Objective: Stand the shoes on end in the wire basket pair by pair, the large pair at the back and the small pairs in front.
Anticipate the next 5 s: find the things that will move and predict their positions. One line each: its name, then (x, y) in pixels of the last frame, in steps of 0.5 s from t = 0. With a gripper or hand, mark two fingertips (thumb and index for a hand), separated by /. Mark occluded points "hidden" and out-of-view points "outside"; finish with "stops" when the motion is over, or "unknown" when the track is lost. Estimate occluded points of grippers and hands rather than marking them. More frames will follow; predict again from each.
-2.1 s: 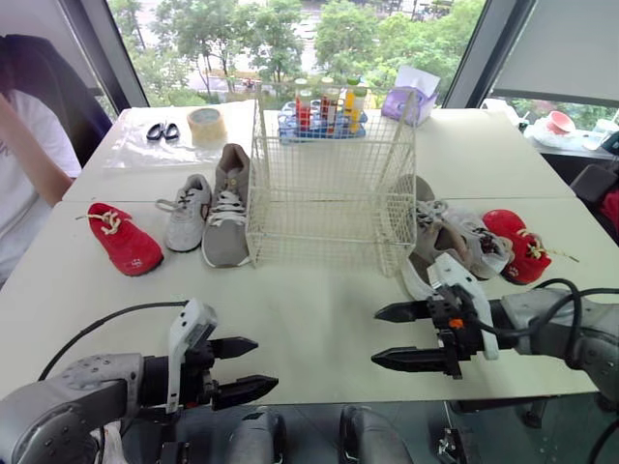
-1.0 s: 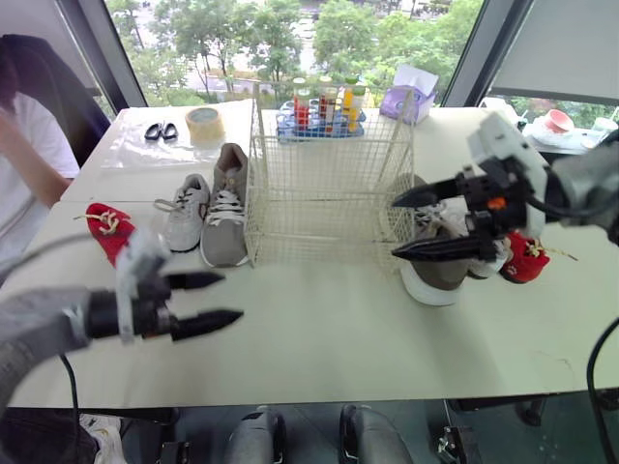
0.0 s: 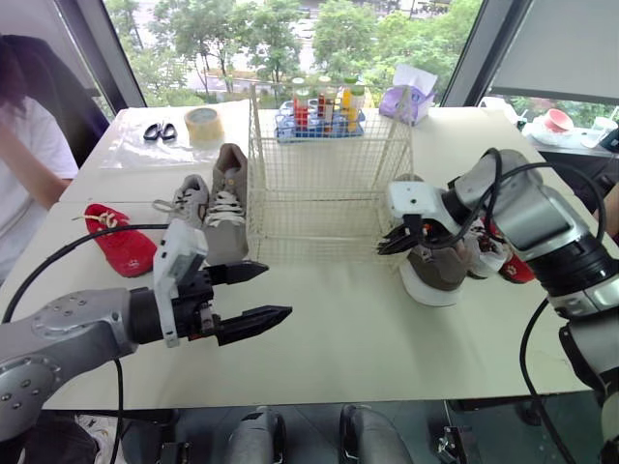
white wire basket: (331, 182) (318, 174) (318, 175) (319, 177) (321, 184) (324, 189) (327, 190) (324, 190) stops
large grey sneaker: (424, 241) (424, 241) (424, 241) (424, 241) (424, 241) (424, 241) (424, 241) (422, 242) (463, 162) (427, 65) (345, 23)
left gripper: (269, 268)/(293, 309) (270, 264)/(294, 304) (272, 266)/(295, 306) (274, 268)/(295, 307) (278, 272)/(298, 311) (285, 277)/(309, 311) (294, 283)/(326, 310) (287, 280)/(321, 306) (294, 286)/(323, 315) (208, 175)/(224, 202) (121, 55)/(128, 79)
right gripper: (379, 244)/(377, 252) (366, 227)/(364, 234) (361, 229)/(359, 236) (357, 228)/(356, 241) (354, 218)/(358, 256) (393, 222)/(383, 255) (460, 233)/(423, 244) (460, 240)/(431, 247) (504, 172)/(486, 181) (486, 63)/(473, 70) (441, 0)/(432, 4)

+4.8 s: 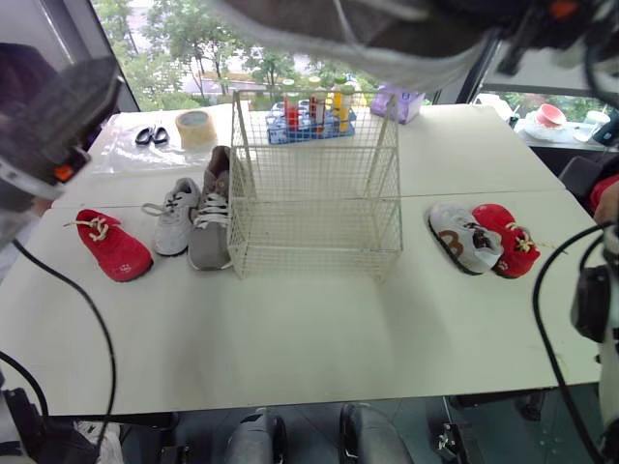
large grey sneaker: (363, 21) (318, 26) (273, 31) (260, 38) (292, 47) (324, 56) (332, 36) (371, 46) (361, 95) (354, 114) (363, 117)
left gripper: (114, 60)/(122, 82) (130, 49)/(136, 74) (146, 38)/(151, 65) (170, 39)/(173, 66) (207, 58)/(208, 82) (244, 77)/(242, 99) (259, 104)/(257, 120) (232, 181)/(267, 189) (218, 204)/(260, 212) (206, 209)/(247, 218) (158, 156)/(199, 164)
right gripper: (435, 0)/(426, 5) (450, 0)/(440, 3) (465, 0)/(455, 1) (456, 0)/(448, 5) (411, 1)/(408, 16) (366, 2)/(368, 27) (392, 1)/(388, 3) (408, 8)/(395, 18) (382, 54)/(363, 92) (405, 57)/(387, 99) (472, 41)/(451, 90)

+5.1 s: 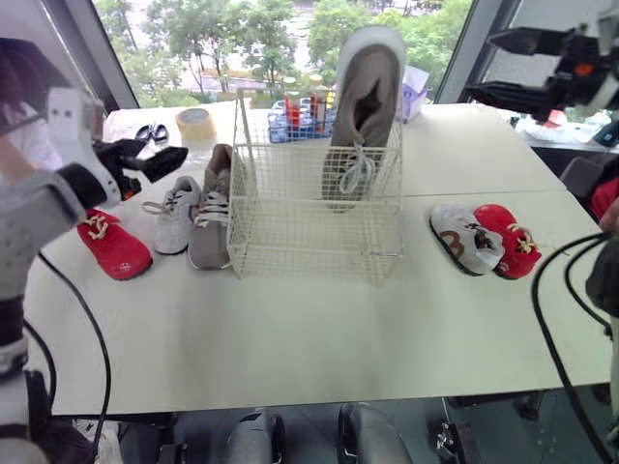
large grey sneaker: (366, 117) (366, 117) (371, 119) (379, 119) stops
large grey sneaker: (216, 208) (216, 208) (221, 204) (210, 67) (267, 29) (305, 59) (301, 88) (303, 109) (304, 118) stops
left gripper: (146, 143)/(188, 150) (198, 170)/(218, 174) (217, 190)/(228, 188) outside (271, 5)/(293, 10) (270, 36)/(296, 45) (260, 85)/(292, 100) (221, 118)/(260, 134) (245, 194)/(285, 208) (282, 241)/(322, 255) (287, 246)/(325, 261)
right gripper: (487, 38)/(464, 89) (368, 176)/(366, 243) (365, 180)/(348, 241) (385, 132)/(365, 192) (417, 115)/(391, 172) (428, 120)/(400, 175) (436, 129)/(406, 176) (504, 147)/(461, 161) (526, 202)/(477, 203) (513, 245)/(474, 250) (496, 247)/(474, 252)

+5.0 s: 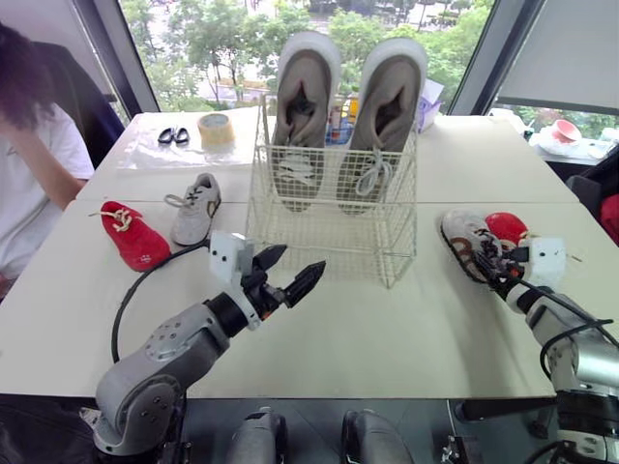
small white sneaker: (474, 247) (516, 109) (459, 2) (392, 40) (324, 77) (300, 28) (317, 24) (344, 58) (361, 89) (378, 120) (382, 153)
left gripper: (287, 246)/(325, 261) (235, 192)/(248, 197) (200, 0)/(207, 31) (235, 33)/(232, 59) (269, 67)/(257, 87) (241, 22)/(231, 50) (275, 15)/(269, 46) (287, 67)/(283, 92) (271, 113)/(282, 129) (254, 159)/(280, 166) (241, 187)/(277, 189)
right gripper: (496, 247)/(474, 252) (540, 111)/(520, 126) (493, 0)/(464, 0) (430, 34)/(412, 52) (368, 68)/(360, 104) (434, 33)/(397, 103) (428, 0)/(412, 42) (429, 6)/(407, 40) (421, 36)/(402, 68) (413, 65)/(396, 97) (402, 99)/(388, 135)

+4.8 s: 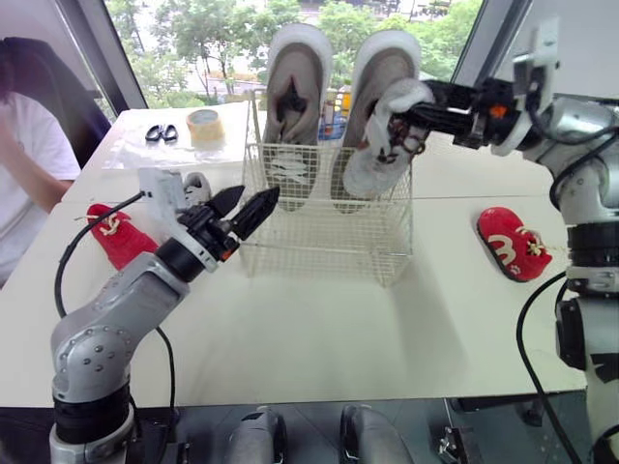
large grey sneaker: (295, 116) (295, 116) (295, 116) (295, 116) (295, 116) (302, 112) (302, 112) (307, 115) stops
small white sneaker: (388, 138) (374, 176) (371, 184) (371, 184) (371, 184) (371, 184) (371, 184) (379, 186) stops
small white sneaker: (188, 211) (188, 211) (188, 211) (188, 211) (181, 207) (147, 31) (277, 63) (314, 111) (325, 132) (332, 106) (325, 126)
left gripper: (245, 187)/(280, 188) (236, 187)/(272, 192) (174, 172)/(214, 174) (165, 170)/(190, 173) (179, 197)/(192, 206) (121, 5)/(145, 10) (248, 63)/(279, 66) (290, 119)/(317, 129) (300, 144)/(326, 155) (305, 122)/(334, 135) (296, 125)/(334, 144)
right gripper: (408, 83)/(393, 114) (393, 122)/(380, 166) (420, 97)/(407, 152) (377, 169)/(378, 229) (365, 178)/(359, 238) (387, 159)/(374, 210) (401, 158)/(390, 200) (441, 195)/(431, 233) (439, 201)/(427, 238) (431, 199)/(420, 235) (428, 199)/(417, 234)
person's hand: outside outside outside outside outside outside outside (8, 77)/(0, 81) (14, 83)/(2, 87) (20, 86)/(6, 89) (26, 83)/(12, 88)

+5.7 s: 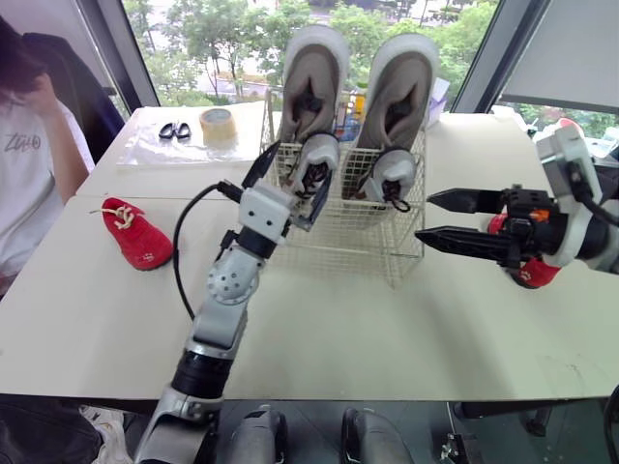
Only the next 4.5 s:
large grey sneaker: (387, 119) (378, 120) (369, 122) stops
large grey sneaker: (308, 116) (298, 117) (289, 119) stops
small white sneaker: (381, 187) (373, 187) (365, 187) stops
small white sneaker: (309, 175) (301, 177) (293, 180) stops
small red shoe: (513, 245) (513, 245) (513, 245) (513, 245) (509, 241) (442, 73) (337, 30) (308, 58) (298, 44) (280, 23)
left gripper: (280, 141)/(332, 170) (270, 179)/(311, 201) (261, 217)/(291, 231) (281, 270)/(306, 301) (271, 276)/(299, 304) (189, 86)/(204, 125) (182, 10)/(193, 51) (235, 31)/(227, 73) (231, 29)/(219, 68) (225, 21)/(226, 53)
right gripper: (427, 199)/(414, 233) (505, 233)/(471, 246) (583, 267)/(529, 260) (555, 262)/(508, 259) (527, 248)/(505, 249) (461, 71)/(441, 80) (377, 5)/(356, 51) (360, 27)/(334, 89) (399, 40)/(364, 126) (426, 0)/(399, 27)
person's hand: (35, 77)/(21, 85) (29, 77)/(17, 77) (23, 77)/(14, 70) (17, 82)/(8, 75) (10, 75)/(3, 68) outside outside (6, 77)/(0, 70) (10, 77)/(2, 70) (19, 85)/(10, 77)

